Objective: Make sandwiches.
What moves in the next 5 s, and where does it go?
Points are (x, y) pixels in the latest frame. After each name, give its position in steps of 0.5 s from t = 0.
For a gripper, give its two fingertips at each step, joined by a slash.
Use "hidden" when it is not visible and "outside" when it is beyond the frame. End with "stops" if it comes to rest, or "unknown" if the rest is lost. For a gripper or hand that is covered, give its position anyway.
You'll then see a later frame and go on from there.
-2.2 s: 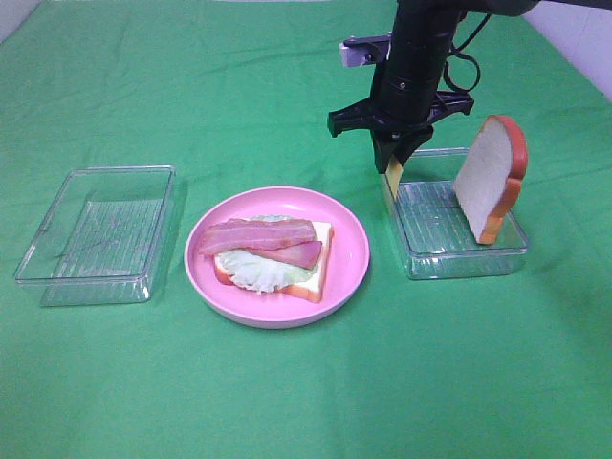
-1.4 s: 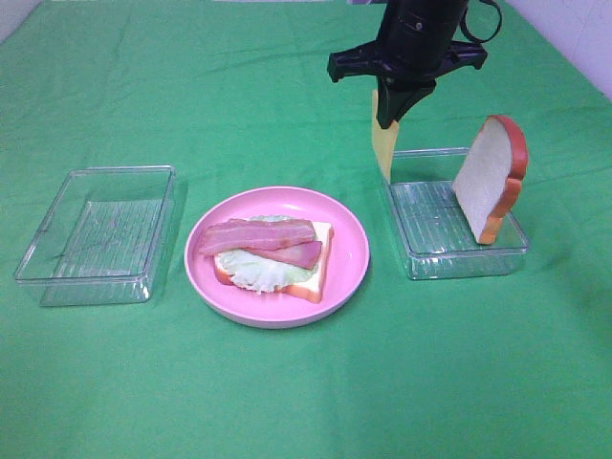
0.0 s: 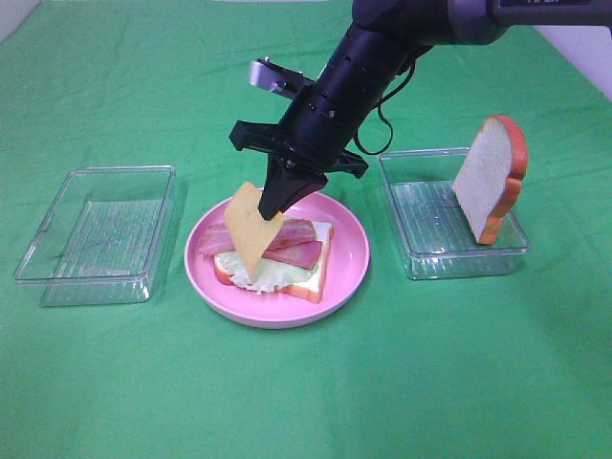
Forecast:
yellow cheese slice: (252, 228) (277, 239) (285, 243) stops
white bread slice: (491, 179) (491, 179) (491, 179) (491, 179) (491, 179) (491, 179) (476, 158) (457, 132) (390, 158) (311, 196) (266, 223)
black robot gripper: (264, 216)/(270, 218) (283, 218)/(323, 216) (326, 156)/(383, 151) (375, 128)/(435, 122) (417, 143)/(479, 139) (460, 158)/(522, 155) (468, 139)/(516, 135) (467, 112)/(497, 107) (407, 140)/(432, 141) (333, 181)/(356, 190) (288, 212)/(317, 229)

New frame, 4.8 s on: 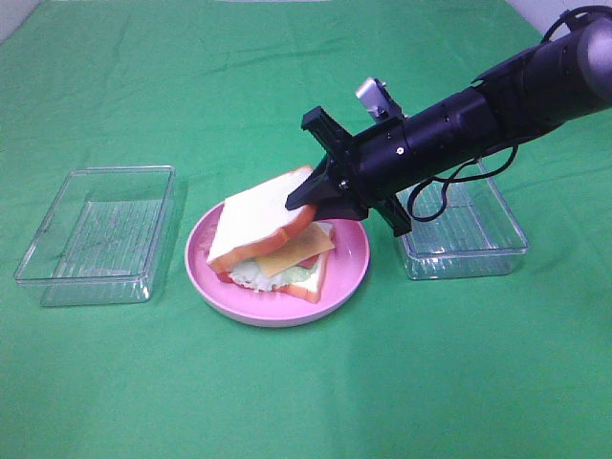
white bread slice: (263, 219) (271, 230) (275, 236) stops
black robot gripper: (288, 206)/(310, 219) (287, 221)/(327, 245) (314, 221)/(369, 243) (360, 206)/(421, 213) outside outside outside outside outside outside outside

